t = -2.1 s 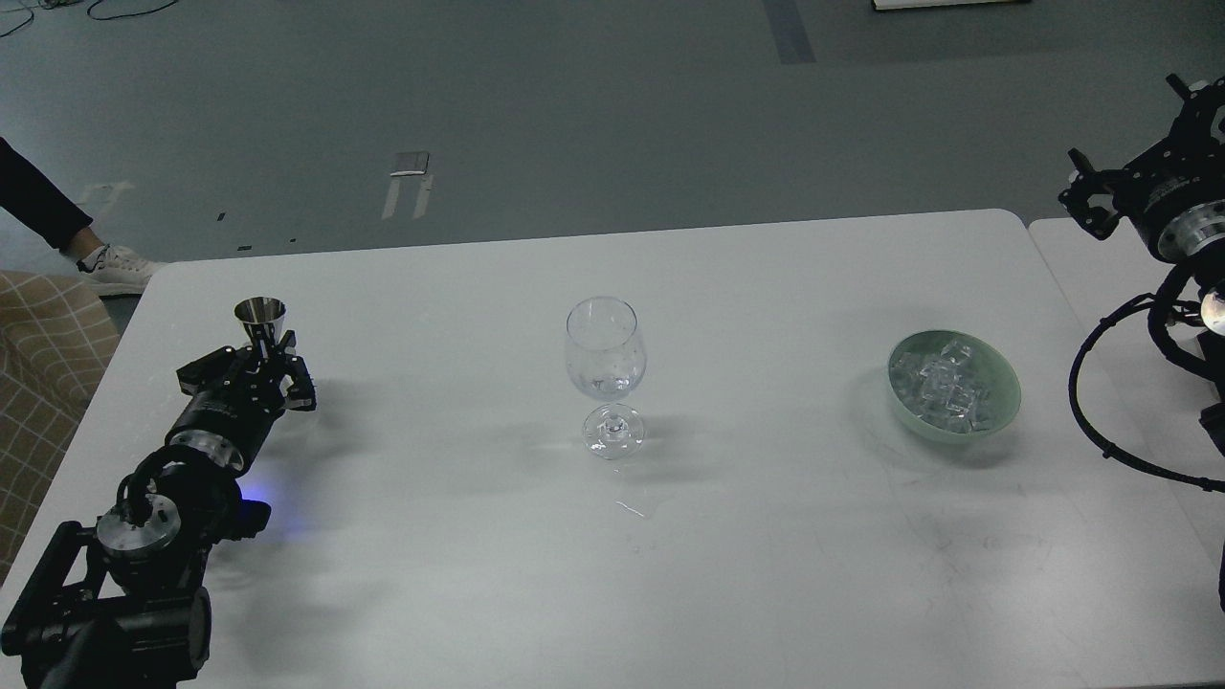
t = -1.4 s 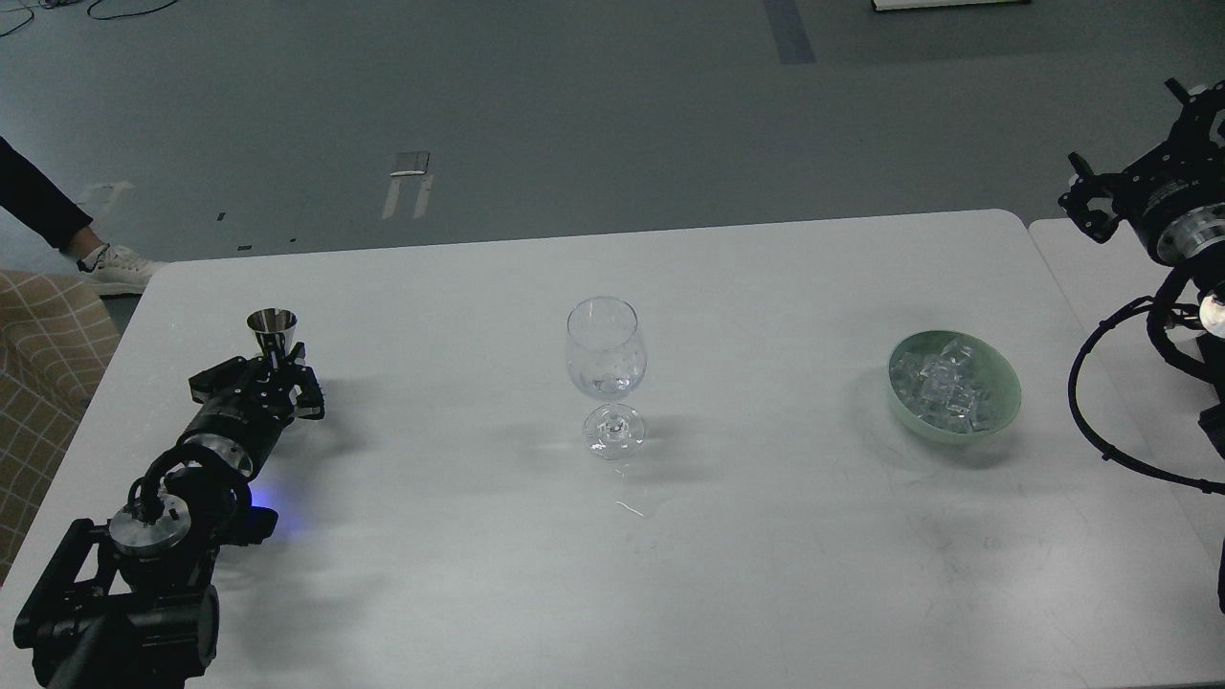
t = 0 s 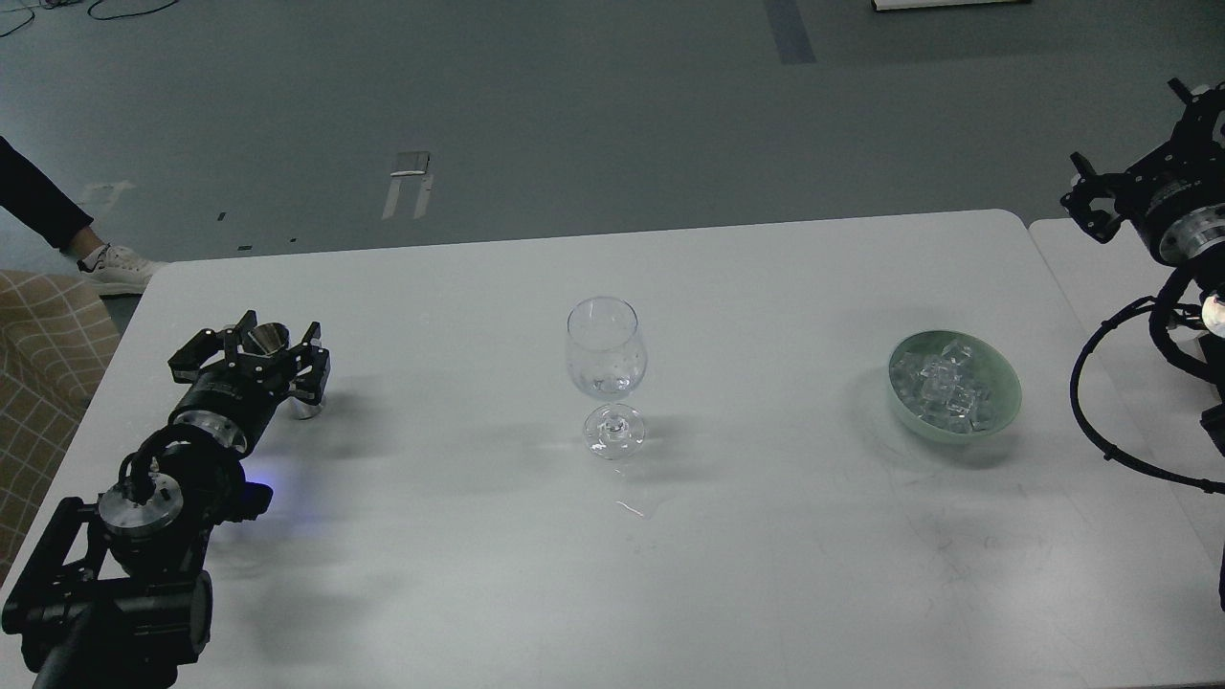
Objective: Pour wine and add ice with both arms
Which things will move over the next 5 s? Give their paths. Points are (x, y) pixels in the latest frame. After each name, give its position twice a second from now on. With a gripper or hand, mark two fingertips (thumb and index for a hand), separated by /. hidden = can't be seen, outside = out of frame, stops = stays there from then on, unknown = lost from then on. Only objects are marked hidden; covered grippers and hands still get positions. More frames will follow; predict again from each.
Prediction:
left robot hand: (314, 325)/(251, 314) (289, 285)/(203, 262) (263, 214)/(161, 167) (232, 141)/(126, 74) (201, 118)/(95, 47) (218, 120)/(110, 50) (264, 138)/(161, 70) (279, 142)/(182, 75) (282, 145)/(185, 77) stops
right robot hand: (1076, 155)/(1173, 80) (1073, 155)/(1170, 82) (1072, 152)/(1171, 79) (1078, 131)/(1179, 54) (1088, 110)/(1193, 27) (1108, 81)/(1197, 9) (1046, 59)/(1068, 28) (968, 166)/(951, 152) (943, 303)/(927, 288) (930, 360)/(912, 348) (921, 382)/(902, 371)
robot's left gripper: (245, 314)/(315, 325) (203, 270)/(284, 290) (157, 173)/(252, 216) (177, 67)/(251, 134) outside/(143, 68) (112, 63)/(211, 126) (155, 76)/(252, 135) (180, 76)/(272, 137) (181, 80)/(273, 141) (185, 89)/(276, 148) (185, 90)/(275, 149)
robot's right gripper: (1173, 89)/(1082, 155) (1169, 91)/(1078, 157) (1170, 87)/(1079, 153) (1175, 60)/(1080, 129) (1188, 46)/(1092, 118) outside/(1110, 72) outside/(1084, 75) (966, 137)/(1042, 140) (935, 303)/(1006, 287) (921, 361)/(990, 344) (904, 379)/(952, 367)

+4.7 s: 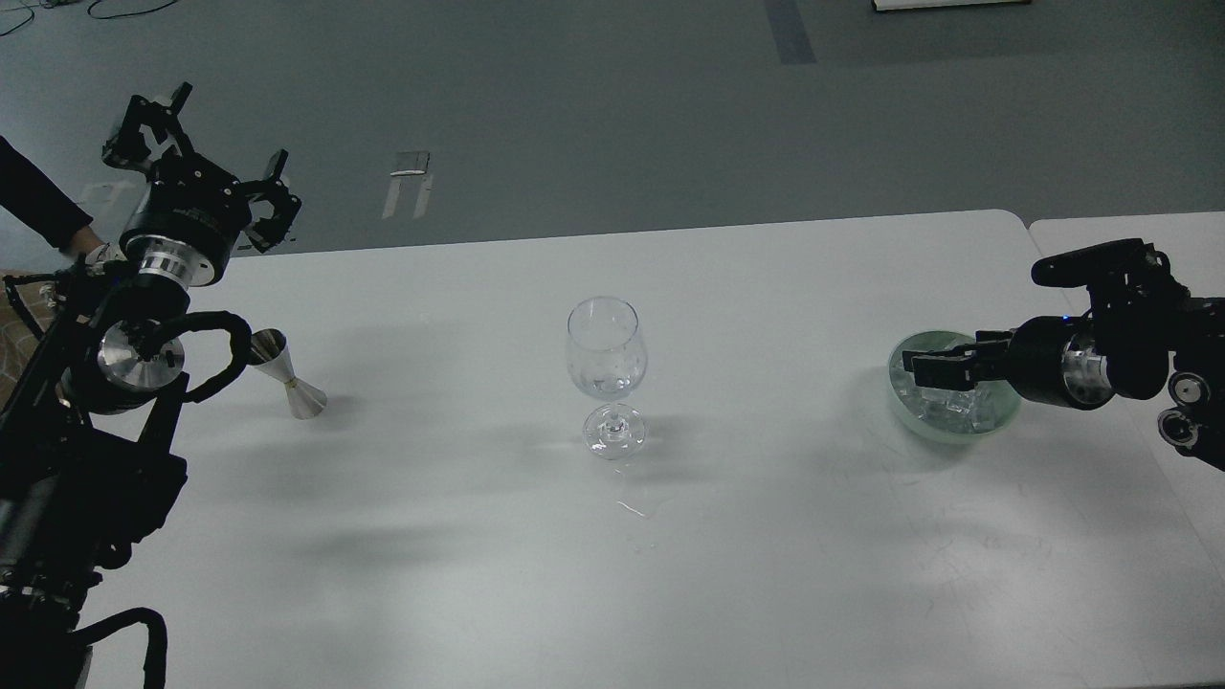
clear ice cube: (930, 381) (930, 381) (930, 381) (930, 381) (930, 381) (929, 383) (924, 372) (881, 300) (734, 216) (682, 241) (640, 271)
right robot hand: (923, 371)/(903, 360) (921, 390)/(901, 379) (924, 390)/(906, 378) (929, 390)/(911, 378) (934, 390)/(917, 377) (933, 392)/(915, 380) (929, 382)/(908, 370) (889, 308)/(861, 299) (744, 228)/(715, 221) (691, 254)/(663, 246) (647, 282)/(620, 275)
robot's right gripper: (909, 365)/(972, 349) (905, 386)/(952, 373) (912, 395)/(950, 384) (915, 392)/(948, 383) (920, 386)/(943, 380) (931, 389)/(931, 389) (925, 369)/(925, 369) (880, 301)/(880, 301) (706, 225)/(706, 225) (635, 256)/(635, 256) (624, 286)/(624, 286)

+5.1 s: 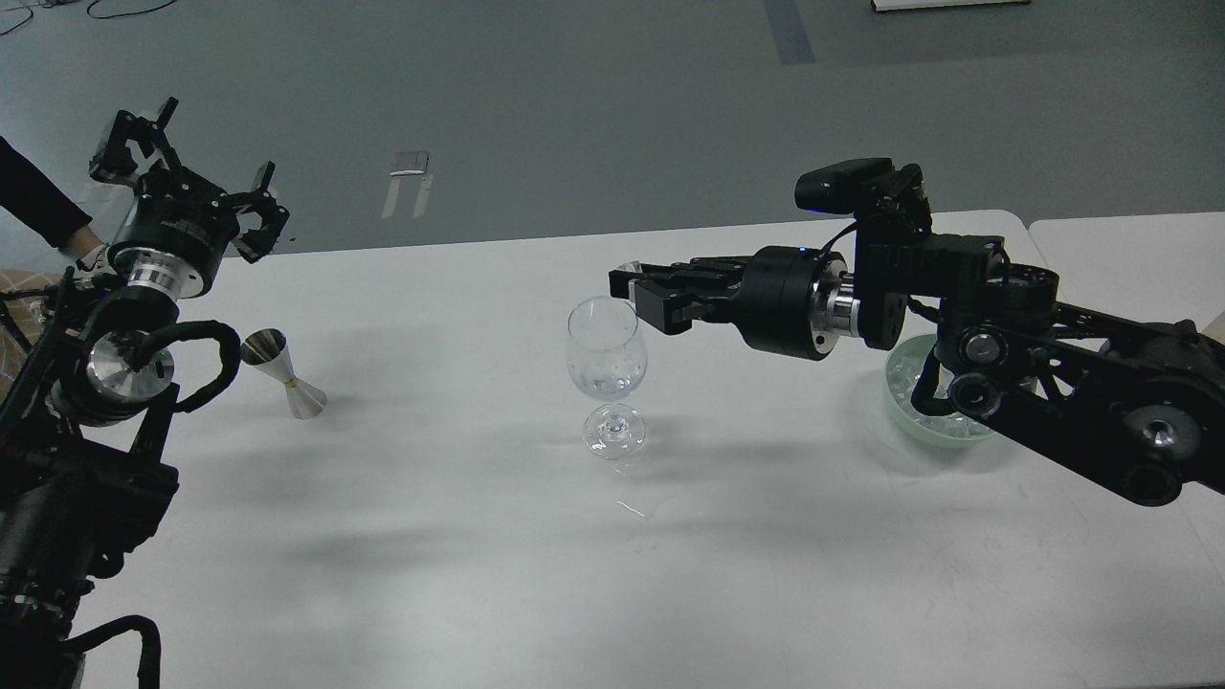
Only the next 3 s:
clear ice cube: (630, 278) (619, 304) (612, 338) (605, 371) stops
left robot hand: (272, 163)/(174, 99) (272, 163)/(174, 99) (272, 163)/(174, 99) (272, 163)/(174, 99) (263, 144)/(162, 76) (251, 118)/(146, 45) (247, 86)/(140, 12)
right robot hand: (637, 289)/(611, 281) (632, 290)/(605, 283) (632, 288)/(605, 282) (632, 287)/(605, 281) (702, 198)/(701, 188) (804, 87)/(836, 73) (900, 50)/(909, 4)
robot's left gripper: (170, 103)/(262, 161) (168, 104)/(261, 160) (169, 103)/(261, 160) (169, 104)/(262, 161) (169, 106)/(260, 163) (120, 64)/(216, 130) (137, 12)/(236, 77)
robot's right gripper: (622, 286)/(622, 286) (614, 288)/(625, 284) (608, 287)/(631, 280) (604, 290)/(639, 278) (599, 99)/(666, 108) outside outside/(917, 3)

